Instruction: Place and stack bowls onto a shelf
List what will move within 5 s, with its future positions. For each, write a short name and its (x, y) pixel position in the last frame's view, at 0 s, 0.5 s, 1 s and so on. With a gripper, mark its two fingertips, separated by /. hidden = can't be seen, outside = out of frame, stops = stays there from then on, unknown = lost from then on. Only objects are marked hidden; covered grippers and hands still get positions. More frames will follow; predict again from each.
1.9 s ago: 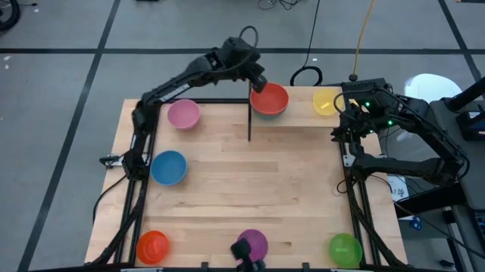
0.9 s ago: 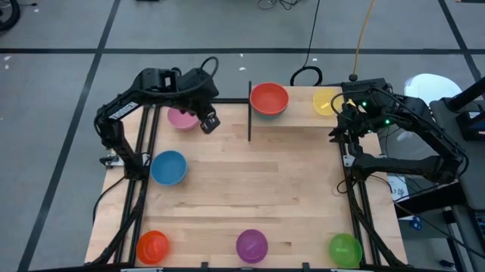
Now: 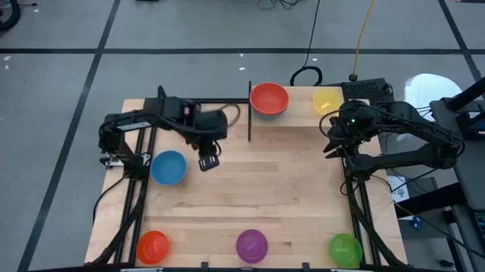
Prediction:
blue bowl: (168, 168) (168, 168) (168, 168) (168, 168) (168, 168) (168, 168) (171, 161) (178, 141) (189, 104) (206, 77) (232, 68)
robot's left gripper: (214, 151)/(215, 155) (197, 164)/(200, 167) (182, 168)/(185, 171) (181, 172)/(185, 174) (185, 173)/(189, 175) (180, 174)/(184, 176) (182, 175)/(182, 175) (184, 161)/(185, 161) (205, 115)/(205, 115) (216, 93)/(216, 93) (244, 85)/(244, 85)
robot's right gripper: (326, 158)/(324, 153) (323, 157)/(321, 152) (322, 157)/(321, 152) (322, 156)/(321, 152) (322, 154)/(321, 150) (322, 154)/(321, 150) (322, 154)/(320, 149) (320, 150)/(319, 145) (319, 149)/(318, 144) (318, 146)/(318, 141) (318, 145)/(318, 140)

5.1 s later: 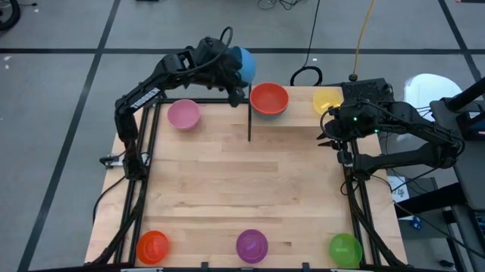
blue bowl: (238, 66) (258, 79) (264, 87) (270, 96) stops
robot's left gripper: (247, 84)/(247, 84) (264, 96)/(264, 96) (265, 99)/(265, 100) (266, 97)/(267, 100) (241, 83)/(243, 86) (201, 80)/(204, 82) (196, 96)/(200, 97) (196, 108)/(199, 109) (197, 111)/(200, 112) (198, 115)/(200, 115) (199, 118)/(201, 118)

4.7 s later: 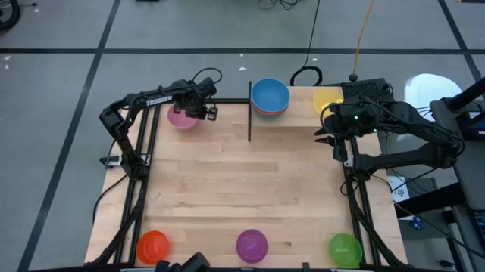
pink bowl: (183, 114) (185, 112) (183, 92) (192, 67) (221, 66) (251, 76) (262, 86) (271, 95) stops
robot's left gripper: (198, 117)/(201, 117) (200, 118)/(200, 118) (201, 97)/(202, 98) (203, 74)/(204, 74) (229, 68)/(229, 68) (257, 90)/(258, 90) (264, 95)/(264, 96) (266, 91)/(268, 94) (250, 73)/(252, 77) (227, 65)/(230, 68) (225, 68)/(228, 71)
robot's right gripper: (315, 140)/(315, 136) (315, 140)/(315, 136) (315, 140)/(315, 135) (315, 140)/(315, 135) (315, 138)/(315, 133) (315, 138)/(315, 133) (315, 138)/(315, 133) (316, 139)/(317, 134) (290, 120)/(291, 115) (281, 105)/(283, 100) (273, 111)/(275, 106)

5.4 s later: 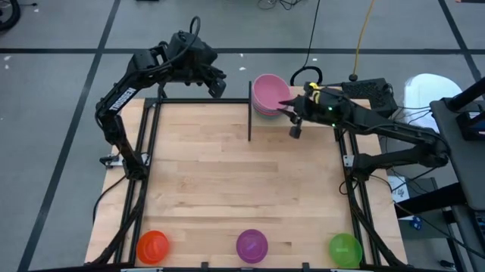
robot's left gripper: (223, 73)/(225, 76) (223, 73)/(226, 76) (222, 73)/(226, 76) (217, 83)/(220, 87) (216, 92)/(218, 96) (216, 92)/(218, 96) (214, 93)/(216, 96) (208, 105)/(210, 109) (220, 122)/(222, 125) (209, 121)/(211, 125) (201, 123)/(203, 126)
robot's right gripper: (278, 107)/(280, 103) (264, 94)/(266, 89) (250, 98)/(251, 94) (277, 112)/(277, 107) (318, 151)/(318, 147) (345, 184)/(344, 181) (351, 196)/(349, 192) (343, 213)/(341, 209) (344, 231)/(341, 227) (343, 237)/(341, 233) (339, 237)/(337, 233)

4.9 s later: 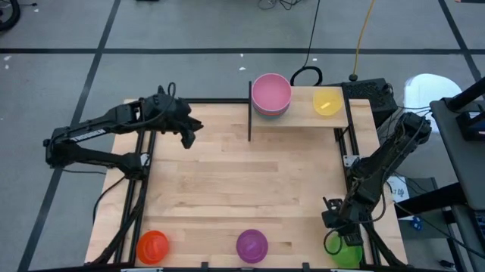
green translucent bowl: (345, 250) (341, 249) (335, 245) (324, 218) (324, 167) (325, 122) (324, 92) (322, 78) (325, 85) (327, 94) (334, 99)
robot's right gripper: (340, 237)/(338, 233) (338, 239)/(336, 234) (329, 233)/(329, 233) (325, 207)/(325, 207) (330, 153)/(330, 153) (342, 110)/(342, 110) (336, 78)/(336, 78) (338, 66)/(338, 66) (337, 75)/(337, 75) (336, 83)/(336, 83) (348, 90)/(348, 90)

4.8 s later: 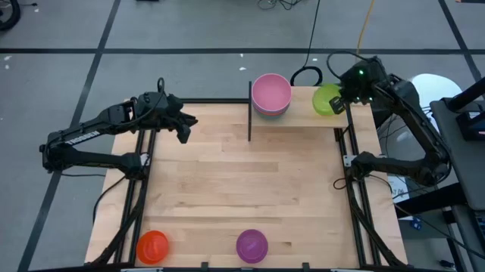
green translucent bowl: (329, 100) (343, 99) (332, 95) (332, 94) (332, 96) (331, 97) (331, 102) stops
robot's right gripper: (340, 90)/(340, 90) (355, 91)/(355, 91) (345, 89)/(345, 89) (347, 91)/(347, 91) (347, 93)/(347, 93) (346, 94)/(347, 94) (344, 95)/(348, 94) (329, 94)/(333, 93) (338, 90)/(338, 90) (340, 98)/(340, 98) (334, 104)/(334, 104)

